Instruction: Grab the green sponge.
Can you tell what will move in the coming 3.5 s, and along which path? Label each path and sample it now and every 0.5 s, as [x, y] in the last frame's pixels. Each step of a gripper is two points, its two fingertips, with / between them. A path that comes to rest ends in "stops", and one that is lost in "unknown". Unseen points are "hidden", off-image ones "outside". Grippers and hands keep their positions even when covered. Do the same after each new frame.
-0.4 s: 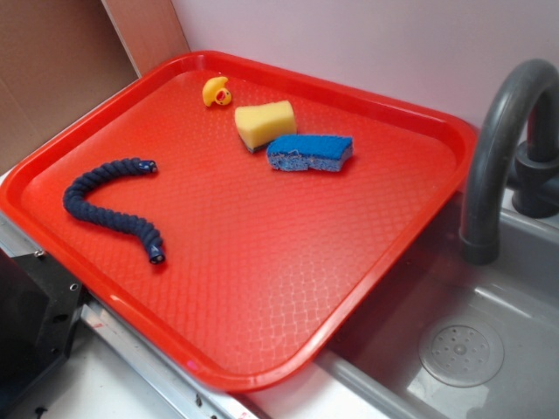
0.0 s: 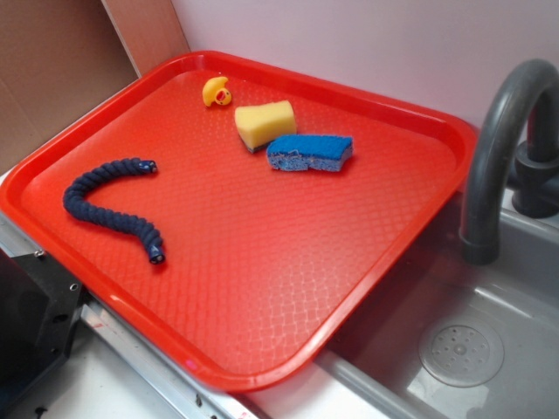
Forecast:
yellow sponge with green pad: [265, 125] [265, 125] [265, 125] [265, 125] [265, 125] [263, 128] [261, 127] [223, 87]
blue sponge: [309, 152] [309, 152] [309, 152] [309, 152] [309, 152] [367, 148] [379, 148] [379, 148]
robot's right gripper: outside [27, 24]/[54, 49] [131, 49]/[148, 79] [214, 70]/[230, 98] [240, 104]/[254, 135] [256, 136]/[264, 168] [255, 137]/[264, 164] [224, 111]/[230, 129]

